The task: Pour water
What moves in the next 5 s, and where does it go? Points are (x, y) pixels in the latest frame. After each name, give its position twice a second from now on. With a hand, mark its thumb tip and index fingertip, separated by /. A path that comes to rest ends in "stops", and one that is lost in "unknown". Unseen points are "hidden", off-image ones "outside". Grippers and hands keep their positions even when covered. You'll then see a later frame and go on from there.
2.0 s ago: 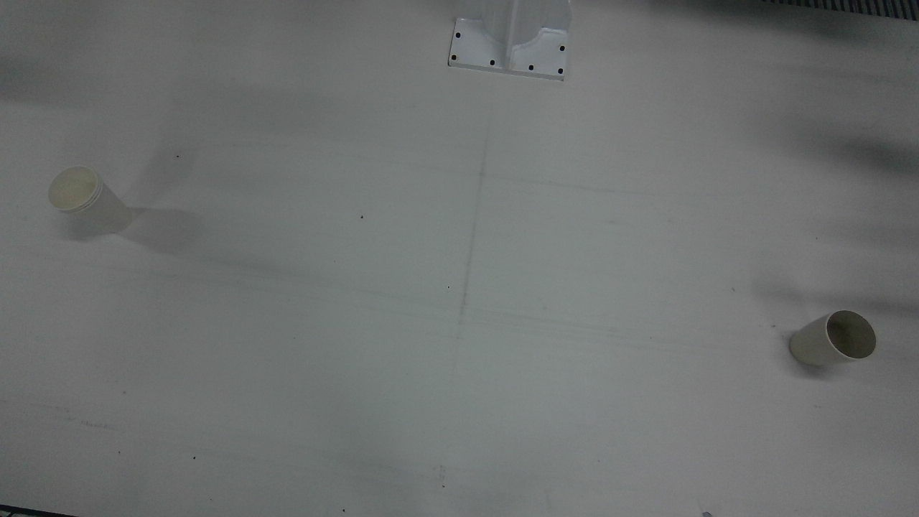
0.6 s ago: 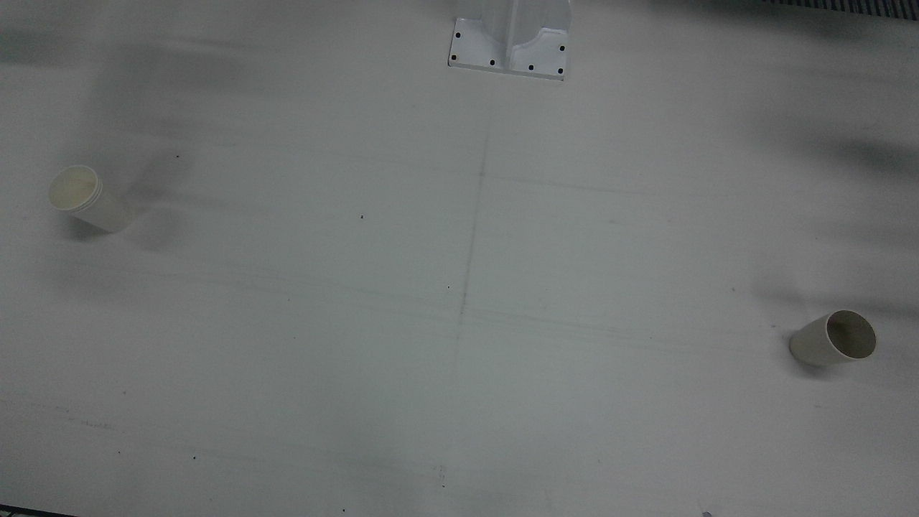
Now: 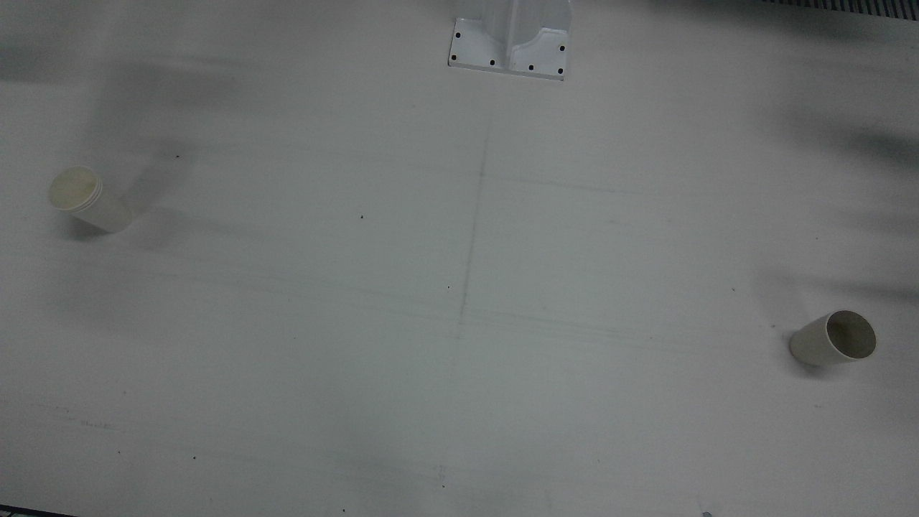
right robot hand: outside outside outside outside outside (873, 265)/(918, 382) (866, 266)/(918, 388) (857, 270)/(918, 394) (846, 282)/(918, 403) (833, 292)/(916, 411) (816, 293)/(903, 414)

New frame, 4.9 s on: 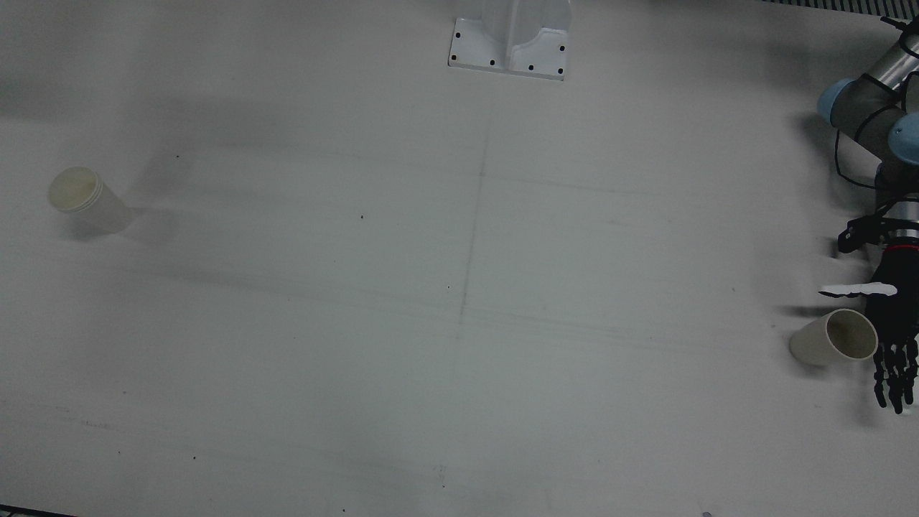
beige paper cup: (833, 339) (833, 339) (833, 339) (833, 339) (834, 339) (840, 340) (843, 340) (849, 340) (855, 339) (861, 338) (866, 335)
right robot hand: (818, 292)/(906, 414) (806, 298)/(892, 418) (800, 303)/(883, 420) (798, 308)/(878, 421) (800, 315)/(871, 419) (809, 325)/(858, 406) (811, 326)/(856, 385) (818, 326)/(857, 379) (825, 325)/(859, 374) (832, 324)/(861, 369) (833, 319)/(869, 366)

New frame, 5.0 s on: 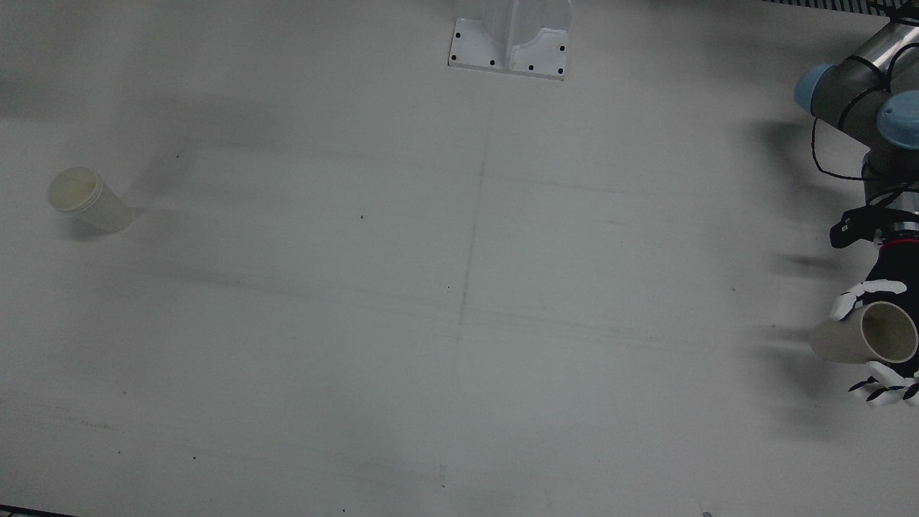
beige paper cup: (866, 335) (871, 332) (877, 330) (877, 326) (875, 321) (876, 320) (877, 319) stops
right robot hand: (833, 319)/(869, 366) (840, 315)/(876, 365) (848, 311)/(884, 364) (849, 308)/(884, 361) (846, 304)/(882, 358) (847, 303)/(883, 358) (849, 302)/(885, 358) (852, 302)/(887, 358) (853, 302)/(889, 361) stops

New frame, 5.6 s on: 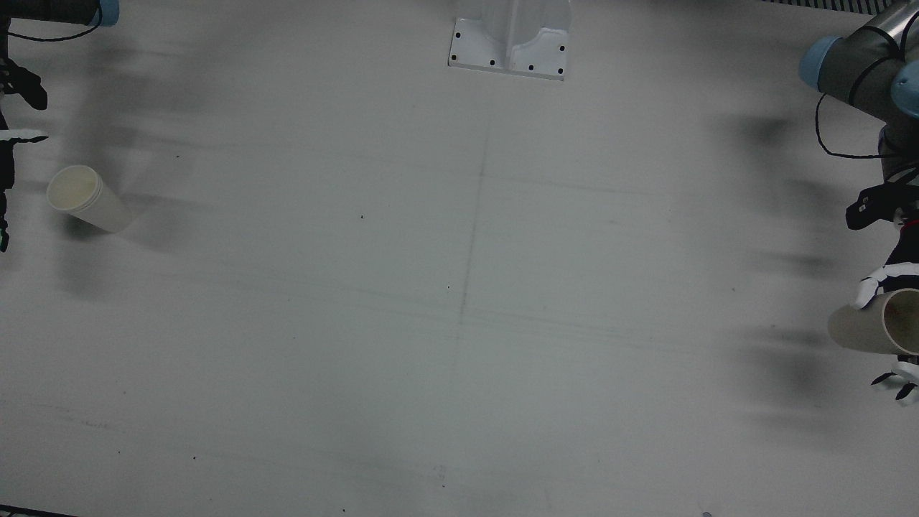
beige paper cup: (886, 323) (888, 323) (889, 322) (892, 321) (900, 319) (907, 317) (912, 316) stops
left robot hand: (47, 136)/(0, 247) (62, 140)/(0, 251) (76, 144)/(0, 254) (88, 146)/(0, 257) (89, 145)/(2, 258) (91, 144)/(5, 258) (95, 145)/(8, 258) (101, 150)/(12, 258) (108, 155)/(17, 257) (114, 158)/(23, 258) (120, 165)/(50, 253)
right robot hand: (859, 307)/(895, 365) (861, 307)/(897, 365) (863, 307)/(899, 366) (866, 307)/(902, 366) (874, 304)/(908, 364) (882, 301)/(914, 362) (888, 299)/(918, 360) (891, 299)/(918, 360) (894, 299)/(918, 360) stops

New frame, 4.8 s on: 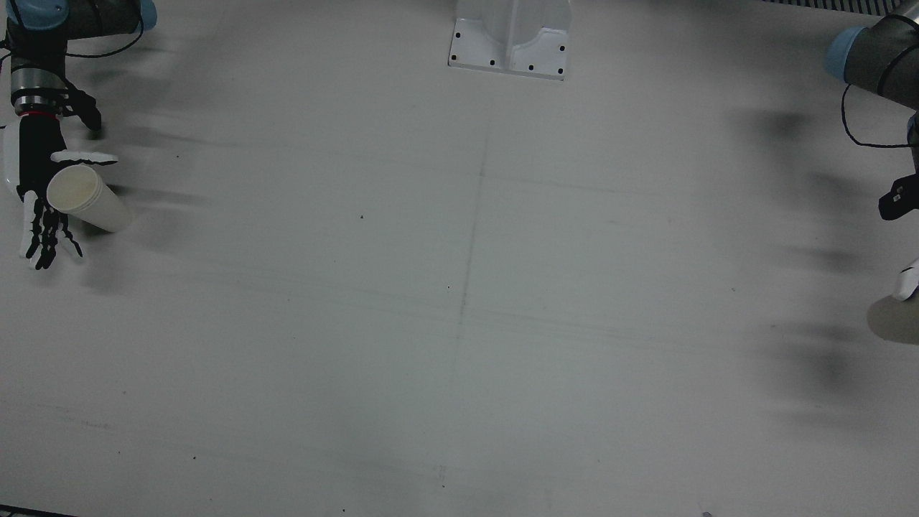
white paper cup: (89, 200) (91, 196) (87, 194) (72, 193) (33, 189) (7, 187) hidden hidden hidden hidden (53, 132)
beige paper cup: (918, 317) (918, 316) (918, 316) (918, 316) (918, 315) (918, 314) hidden hidden hidden hidden (890, 303)
left robot hand: (118, 159)/(27, 258) (122, 172)/(80, 245) (119, 182)/(96, 234) (104, 187)/(83, 224) (65, 182)/(45, 219) (39, 178)/(20, 215) outside outside outside outside (116, 131)/(47, 195)
right robot hand: (897, 299)/(918, 360) (903, 297)/(918, 359) (906, 296)/(918, 359) (908, 296)/(918, 359) outside outside outside outside outside outside (867, 280)/(892, 343)

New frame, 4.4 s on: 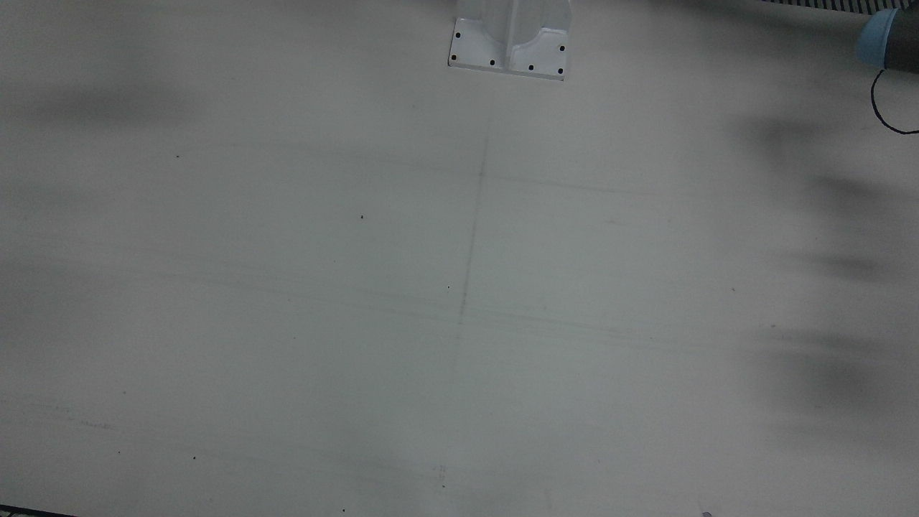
white paper cup: hidden (53, 132) (59, 138) (68, 147) (77, 157) (139, 169) (240, 183) (255, 188) (260, 181) (252, 173) (223, 170)
beige paper cup: hidden (890, 303) (823, 285) (711, 256) (599, 227) (504, 208) (422, 199) (411, 200) (412, 211) (414, 218) (414, 218)
left robot hand: outside (116, 131)/(47, 195) (121, 136)/(53, 201) (128, 144)/(63, 210) (136, 152)/(72, 220) (190, 159)/(118, 244) (279, 166)/(191, 278) (294, 168)/(206, 288) (301, 159)/(211, 287) (293, 152)/(202, 282) (262, 150)/(171, 277)
right robot hand: outside (867, 280)/(892, 343) (800, 262)/(817, 324) (688, 233)/(692, 293) (576, 204)/(568, 262) (483, 184)/(467, 241) (404, 173)/(384, 228) (396, 172)/(373, 232) (396, 184)/(376, 240) (398, 194)/(379, 246) (398, 194)/(379, 246)

